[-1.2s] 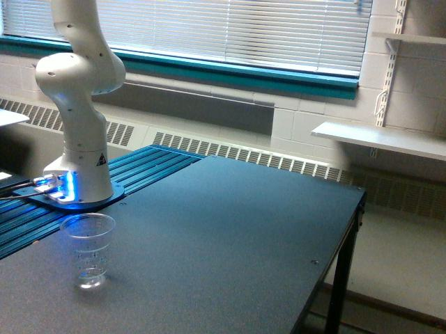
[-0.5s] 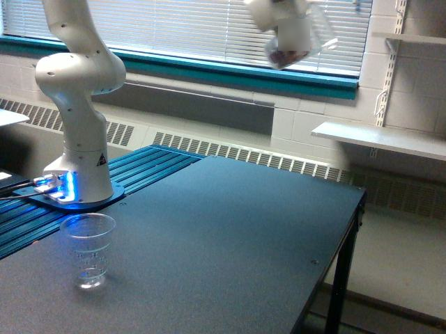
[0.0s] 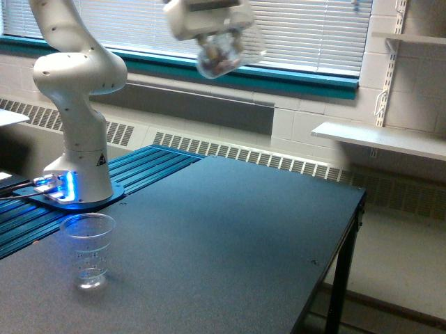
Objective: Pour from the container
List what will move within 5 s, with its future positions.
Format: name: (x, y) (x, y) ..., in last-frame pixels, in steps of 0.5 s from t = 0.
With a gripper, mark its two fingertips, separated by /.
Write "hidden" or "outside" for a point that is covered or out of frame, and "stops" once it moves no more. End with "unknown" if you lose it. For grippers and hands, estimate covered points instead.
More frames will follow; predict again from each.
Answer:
clear plastic pouring cup: (229, 52) (189, 70) (149, 89) (118, 107) (97, 123) (91, 141) (89, 152) (90, 161) (95, 166) (100, 170) (99, 169)
red and white candies: (221, 58) (183, 77) (146, 95) (120, 111) (104, 126) (99, 143) (97, 154) (96, 173) (94, 207) (92, 241) (88, 272)
gripper: (227, 58)/(230, 57) (171, 82)/(174, 82) (145, 103)/(149, 102) (113, 104)/(117, 104) (102, 122)/(106, 122) (95, 139)/(99, 138) (89, 149)/(93, 149) (98, 158)/(102, 158) (105, 163)/(108, 163) stops

